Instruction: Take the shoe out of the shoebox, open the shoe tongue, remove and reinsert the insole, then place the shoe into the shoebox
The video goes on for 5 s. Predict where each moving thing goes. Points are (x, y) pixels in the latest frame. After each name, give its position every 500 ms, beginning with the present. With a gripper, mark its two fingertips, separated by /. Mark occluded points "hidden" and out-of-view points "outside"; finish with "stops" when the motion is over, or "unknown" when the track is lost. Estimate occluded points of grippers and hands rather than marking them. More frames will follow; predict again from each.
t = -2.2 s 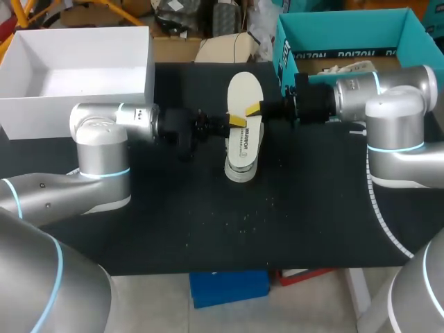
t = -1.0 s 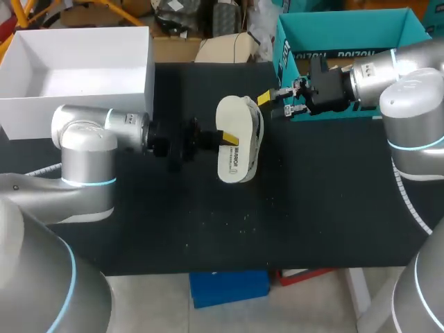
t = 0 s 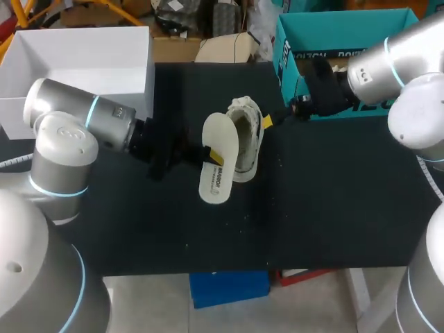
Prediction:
white insole: (219, 158) (222, 172) (225, 169) (234, 155) (238, 148) (240, 145) (240, 146) (240, 145) (241, 143) stops
robot's left gripper: (222, 162)/(222, 164) (226, 180)/(224, 181) (228, 174)/(226, 175) (237, 160)/(236, 161) (241, 154)/(240, 155) (247, 145)/(238, 152) (242, 155)/(227, 164) (233, 163)/(231, 165) (236, 153)/(234, 155) (239, 147)/(237, 148) (246, 157)/(242, 159)
robot's right gripper: (263, 122)/(284, 121) (272, 142)/(296, 132) stops

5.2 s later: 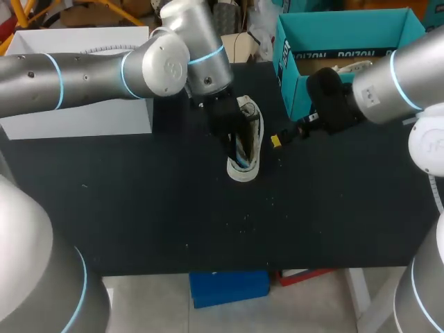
robot's left gripper: (249, 160)/(241, 162) (241, 146)/(224, 151) (234, 160)/(233, 160) (239, 160)/(239, 160) (242, 150)/(242, 150) (243, 162)/(243, 162) (247, 140)/(247, 140) (231, 135)/(230, 135) (229, 133)/(205, 143) (227, 112)/(199, 133) (198, 103)/(182, 131)

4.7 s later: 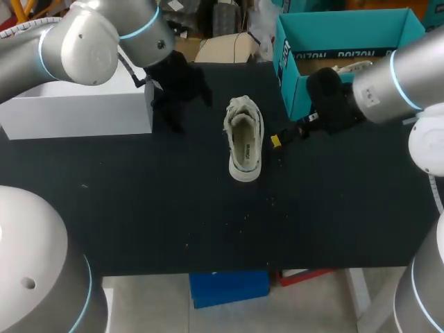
robot's left gripper: (212, 107)/(189, 131) (194, 100)/(184, 131) (197, 97)/(194, 129) (202, 98)/(200, 118) (227, 98)/(227, 99) (240, 116)/(240, 116) (240, 122)/(240, 122) (205, 117)/(205, 117) (186, 124)/(186, 128) (187, 115)/(183, 139) (188, 114)/(182, 141)

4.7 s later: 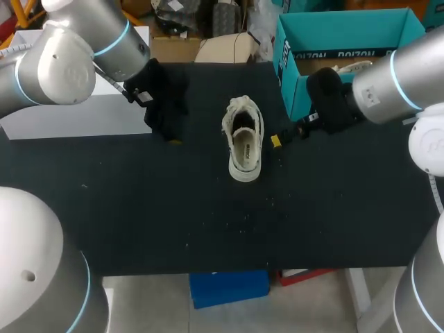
white insole: (244, 142) (244, 142) (244, 142) (244, 142) (244, 142) (244, 142) (249, 139) (256, 136) (290, 109) (310, 92) hidden
black and white canvas sneaker: (244, 139) (244, 139) (244, 139) (244, 139) (244, 139) (244, 139) (248, 135) (253, 130) (285, 103) (305, 84) (321, 63)
robot's right gripper: (274, 142)/(298, 132) (274, 142)/(298, 132) (280, 137)/(306, 130) (259, 126)/(282, 122) (252, 125)/(266, 123) (255, 130)/(267, 128) (255, 137)/(260, 136) (262, 125)/(263, 125) (302, 85)/(302, 85) (309, 74)/(309, 74) (332, 34)/(332, 34)

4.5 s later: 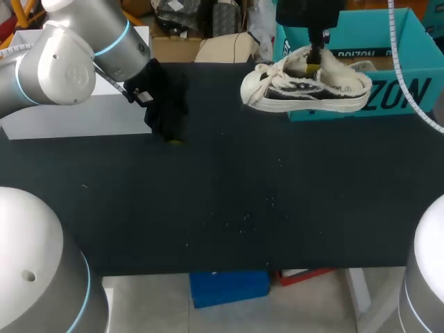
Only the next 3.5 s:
black and white canvas sneaker: (305, 84) (321, 63) (336, 42) (349, 28) (353, 41) (348, 51) (344, 57) (343, 57)
robot's right gripper: (309, 74)/(309, 74) (332, 34)/(332, 34) (340, 17)/(339, 17) (351, 13)/(351, 13) (355, 29)/(355, 29) (350, 38)/(350, 38) (347, 41)/(343, 30) (340, 36)/(338, 31)

